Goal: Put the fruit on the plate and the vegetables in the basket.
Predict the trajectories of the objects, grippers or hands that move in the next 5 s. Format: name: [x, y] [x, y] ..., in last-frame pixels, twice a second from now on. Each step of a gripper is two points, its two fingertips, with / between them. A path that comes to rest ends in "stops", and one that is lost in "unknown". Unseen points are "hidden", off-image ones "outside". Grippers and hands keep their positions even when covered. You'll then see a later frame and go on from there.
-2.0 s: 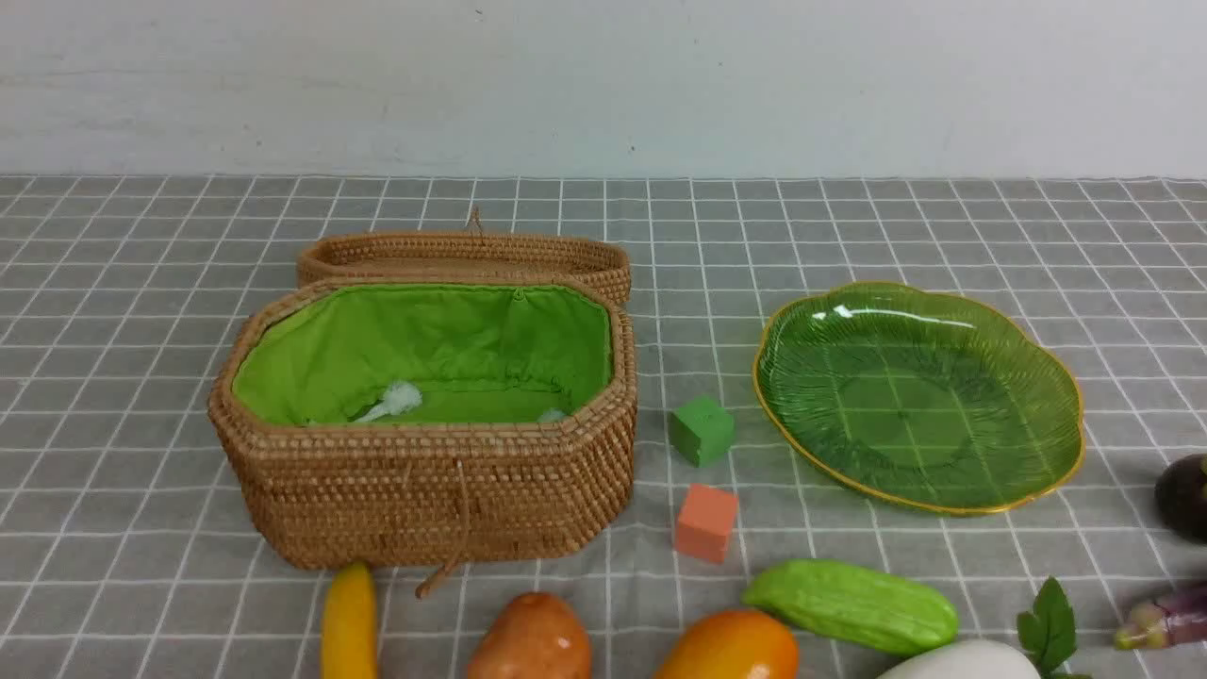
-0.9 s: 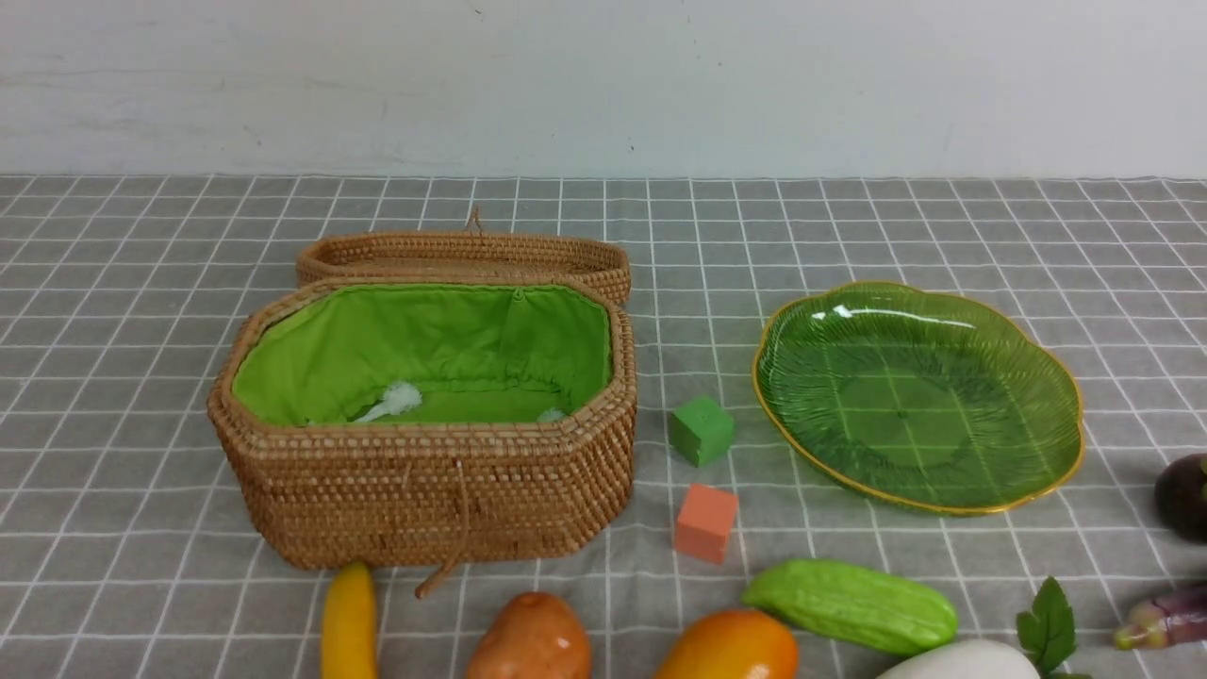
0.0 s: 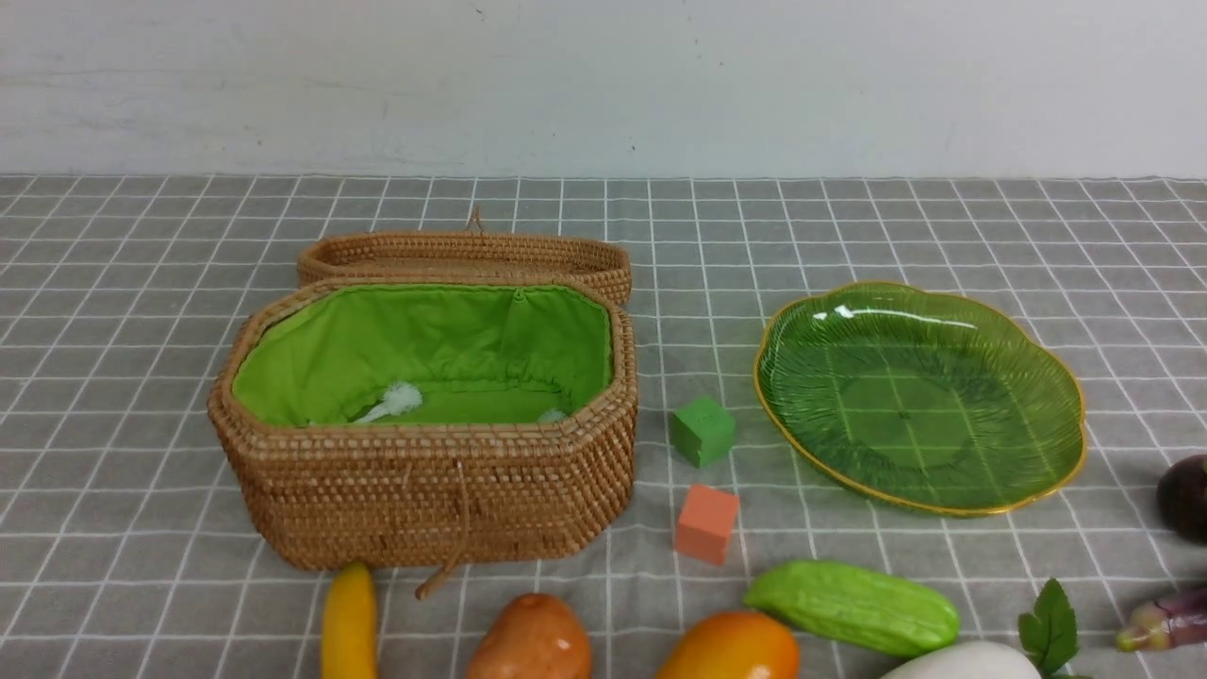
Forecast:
yellow banana: [351, 660] [351, 660] [351, 660] [351, 660] [351, 660] [351, 660] [351, 660] [336, 662] [302, 610] [315, 485] [492, 400]
robot's left gripper: outside outside outside outside outside/[20, 573] outside outside/[391, 669] outside outside [293, 444]/[352, 444] [508, 283]/[557, 282]

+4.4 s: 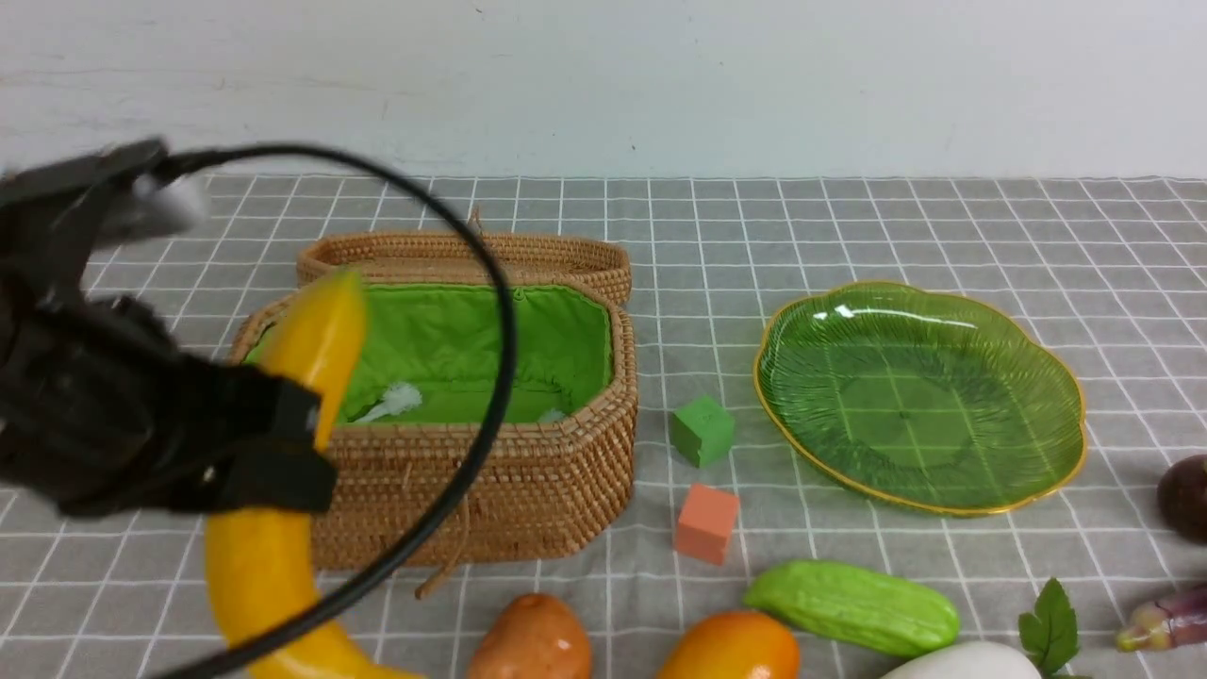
yellow banana: [279, 502] [456, 417] [633, 332] [781, 269] [811, 296] [840, 323] [856, 351] [862, 380] [871, 395] stops
robot's left gripper: [256, 490]/[318, 486] [465, 302]/[516, 298] [595, 310]/[642, 327] [766, 263]/[811, 285] [848, 278]/[893, 294] [858, 272]/[899, 286] [840, 340]/[880, 350] [829, 358]/[877, 364] [816, 368]/[885, 377] [639, 203]/[720, 219] [346, 231]/[445, 257]

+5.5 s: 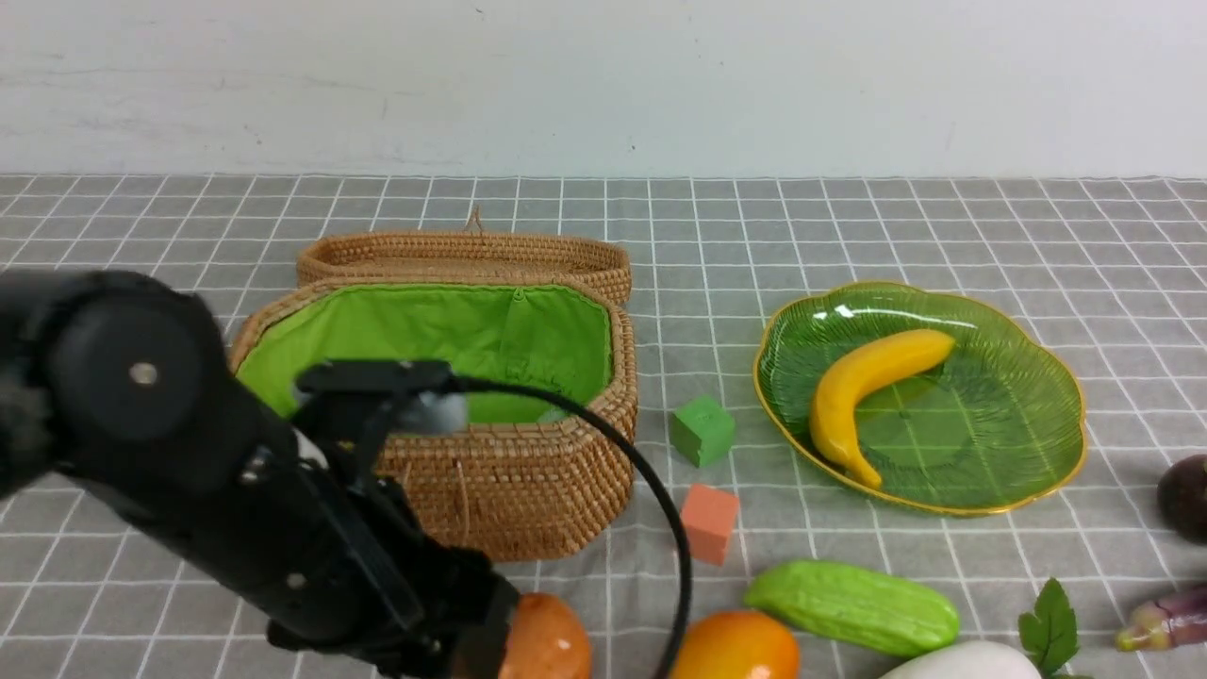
brown potato: [530, 653] [530, 653] [530, 653] hidden [396, 517] [432, 258] [438, 307] [449, 332] hidden hidden [390, 409]
robot's left gripper: [410, 640]/[492, 656] [469, 663]/outside [498, 647]/[587, 675] [463, 672]/outside [341, 561]/[444, 608] [371, 266]/[478, 284] [395, 311]/[486, 312] [409, 334]/[499, 334] [406, 356]/[496, 351] [376, 400]/[472, 417] [292, 416]/[405, 437]

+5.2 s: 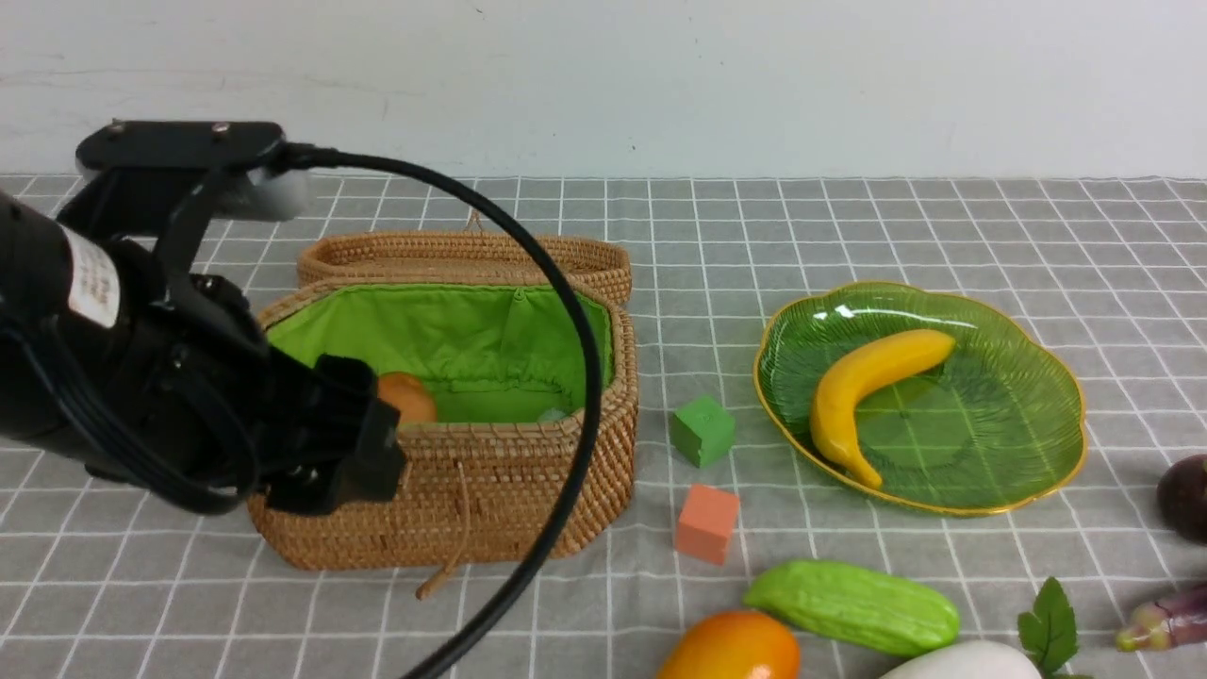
orange mango: [726, 660] [726, 660] [724, 639] [722, 617] [748, 572] [957, 378] [959, 390] [937, 415] stops
robot's left gripper: [274, 450]/[387, 468] [553, 646]/outside [654, 605]/outside [688, 644]/outside [734, 494]/[822, 571] [969, 276]/[1070, 310] [921, 376]/[1010, 402] [865, 312]/[941, 336] [535, 61]/[535, 61] outside outside

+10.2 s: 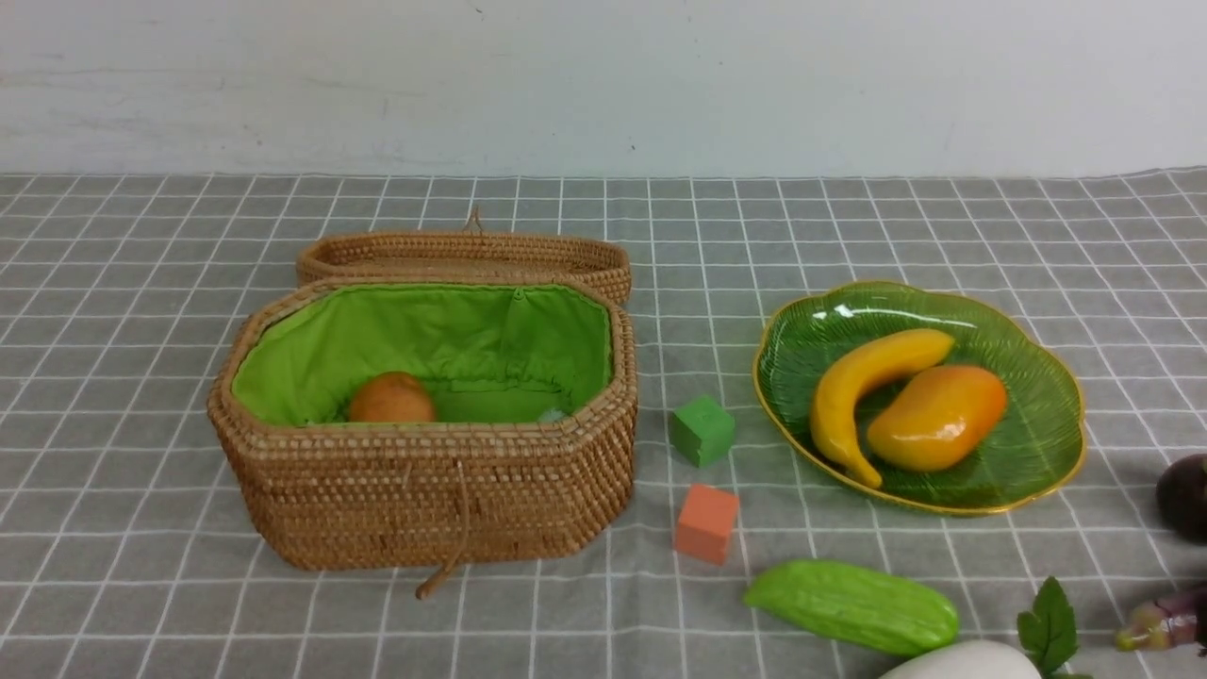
green bitter gourd: [854, 605] [854, 605] [854, 605] [854, 605] [854, 594] [660, 290] [493, 254] [459, 312] [454, 373] [453, 385] [453, 385]
robot's right gripper: [1203, 618]/outside [1102, 677]/[1149, 667] [987, 601]/[1061, 548] [856, 608]/[883, 530] [822, 613]/[842, 560] [672, 284]/[717, 253] [437, 252]/[494, 217] [402, 284]/[489, 220] [261, 464]/[287, 405] [743, 481]/[738, 408] outside/[963, 600]

